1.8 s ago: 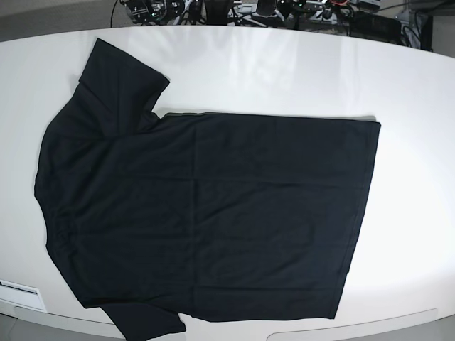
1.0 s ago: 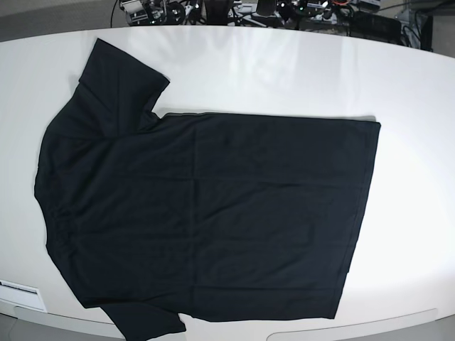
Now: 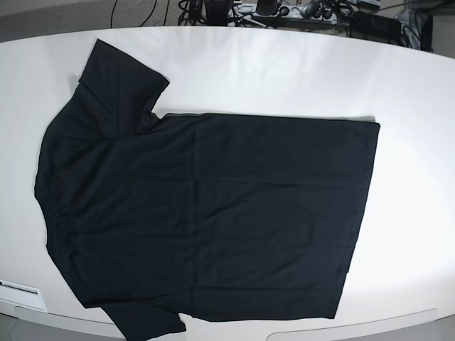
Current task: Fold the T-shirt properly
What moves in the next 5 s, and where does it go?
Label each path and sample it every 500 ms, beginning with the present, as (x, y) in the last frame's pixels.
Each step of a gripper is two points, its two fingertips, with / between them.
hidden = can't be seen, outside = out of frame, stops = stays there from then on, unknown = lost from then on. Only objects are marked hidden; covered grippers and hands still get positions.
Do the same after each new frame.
black T-shirt: (193, 203) (193, 203) (193, 203) (193, 203) (193, 203) (193, 203) (192, 204) (192, 206) (187, 187) (179, 164) (175, 155)
robot's left gripper: outside (343, 26)/(343, 26) (357, 101)/(357, 101) (348, 109)/(346, 87) (368, 108)/(371, 88) (355, 123)/(356, 103) (346, 123)/(346, 121) (346, 123)/(346, 121) (351, 109)/(351, 107) (353, 58)/(354, 56) (355, 85)/(355, 83)
robot's right gripper: outside (112, 16)/(111, 17) (117, 86)/(116, 86) (125, 81)/(124, 82) (125, 81)/(124, 81) (127, 79)/(126, 80) (139, 68)/(116, 84) (144, 78)/(134, 85) (104, 83)/(102, 84) (82, 31)/(80, 33) (75, 40)/(73, 41)

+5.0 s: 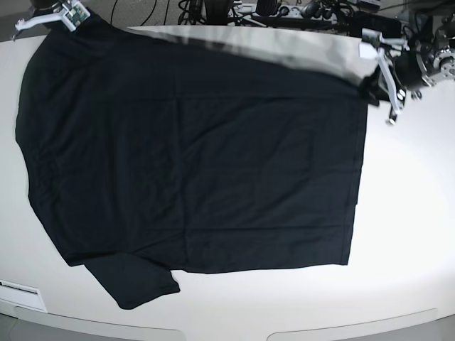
black T-shirt: (175, 155) (181, 186) (179, 185) (181, 187) (182, 189) (184, 191) (186, 192) stops
robot's left gripper: (355, 85)/(355, 83) (353, 144)/(353, 143) (348, 148)/(348, 146) (345, 145)/(345, 143) (345, 144)/(345, 142) (344, 145)/(344, 143) (357, 165)/(356, 163) (354, 154)/(354, 152) (373, 176)/(373, 176) (346, 144)/(346, 143) (342, 157)/(342, 157)
robot's right gripper: (75, 40)/(73, 41) (82, 130)/(80, 132) (87, 152)/(86, 155) (111, 171)/(110, 174) (118, 171)/(117, 174) (111, 199)/(110, 201) (99, 195)/(98, 197) (85, 196)/(84, 199) (83, 204)/(73, 214) (96, 162)/(95, 163) (101, 142)/(100, 143)

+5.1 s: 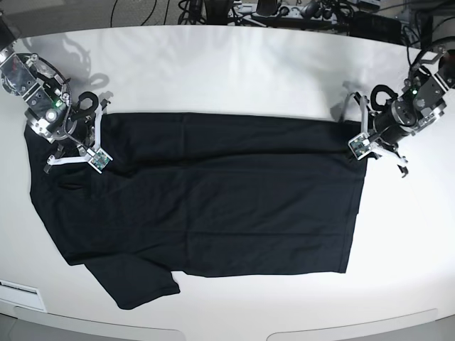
black T-shirt: (186, 196) (192, 189) (193, 184) (185, 173) (181, 169) (186, 156) (190, 143) (186, 132) (186, 124) (181, 115) (182, 113)
robot's left gripper: (342, 155)/(342, 154) (330, 132)/(330, 132) (358, 122)/(358, 122) (343, 98)/(343, 97) (337, 132)/(337, 131) (323, 110)/(323, 109) (341, 79)/(341, 79) (344, 80)/(344, 79) (352, 64)/(352, 64) (358, 73)/(357, 73) (352, 123)/(351, 122)
robot's right gripper: (100, 145)/(99, 146) (104, 136)/(103, 137) (100, 125)/(99, 126) (99, 99)/(98, 99) (96, 94)/(95, 95) (97, 94)/(96, 95) (97, 80)/(97, 81) (100, 55)/(99, 56) (94, 51)/(93, 52) (96, 50)/(95, 51) (60, 105)/(55, 108)

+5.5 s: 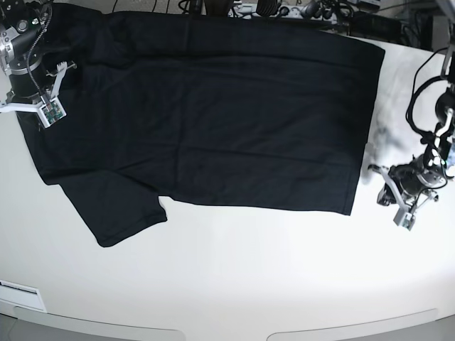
black T-shirt: (183, 112) (186, 112) (188, 112) (191, 112) (193, 112) (195, 112) (196, 113) (192, 134) (195, 142) (194, 133) (188, 128)
robot's left gripper: (375, 205)/(374, 205) (360, 206)/(347, 204) (334, 197)/(326, 196) (341, 193)/(340, 193) (343, 193)/(342, 192) (343, 192)/(342, 192) (343, 197)/(343, 197) (347, 198)/(346, 198) (353, 189)/(353, 189) (351, 183)/(350, 182) (347, 161)/(346, 160)
robot's right gripper: (51, 129)/(46, 132) (55, 125)/(44, 132) (56, 126)/(44, 133) (70, 185)/(50, 192) (57, 213)/(45, 210) (85, 209)/(74, 205) (82, 211)/(81, 211) (90, 258)/(89, 258) (90, 236)/(89, 237) (70, 226)/(69, 226) (66, 223)/(65, 224)

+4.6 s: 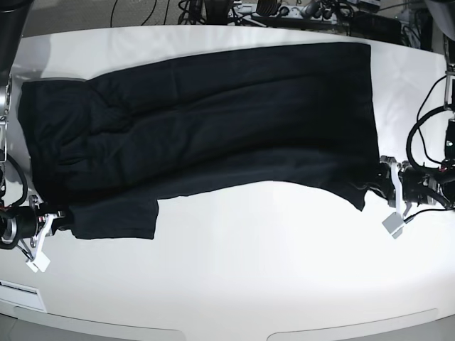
black T-shirt: (193, 132) (190, 127) (202, 123) (196, 115) (194, 114) (193, 114) (193, 114) (193, 114) (195, 112) (197, 110) (193, 106)
robot's left gripper: (348, 181)/(347, 181) (347, 160)/(347, 159) (370, 162)/(369, 161) (358, 129)/(357, 128) (360, 113)/(353, 99) (357, 109)/(350, 96) stops
robot's right gripper: (71, 225)/(70, 226) (67, 221)/(66, 222) (73, 202)/(72, 202) (73, 201)/(72, 202) (79, 228)/(70, 230) (96, 229)/(79, 235) (94, 226)/(77, 231) (98, 224)/(96, 224) (106, 220)/(105, 220) (90, 149)/(89, 151) (73, 138)/(72, 140)

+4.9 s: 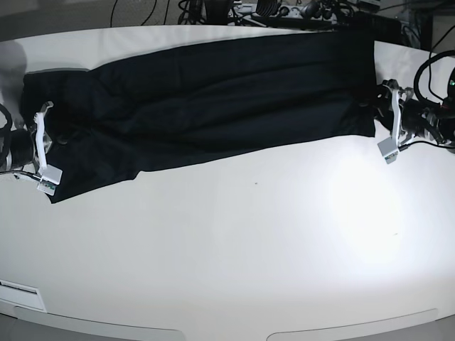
black T-shirt: (193, 106) (193, 106) (190, 107) (190, 107) (185, 117) (179, 127) (174, 138) stops
robot's left gripper: (355, 110)/(348, 97) (390, 117)/(381, 103) (407, 115)/(399, 101) (412, 123)/(404, 108) (435, 176)/(423, 162) outside/(444, 182) outside/(449, 179) (437, 180)/(427, 174) (432, 178)/(422, 170) (362, 172)/(362, 172) (286, 95)/(286, 94)
robot's right gripper: (75, 130)/(74, 132) (71, 139)/(70, 141) (64, 142)/(48, 159) (95, 155)/(80, 178) (118, 140)/(104, 155) (113, 124)/(112, 125) (95, 163)/(94, 164) (96, 193)/(91, 195) (186, 135)/(186, 137) (51, 207)/(49, 207) (8, 189)/(7, 189)

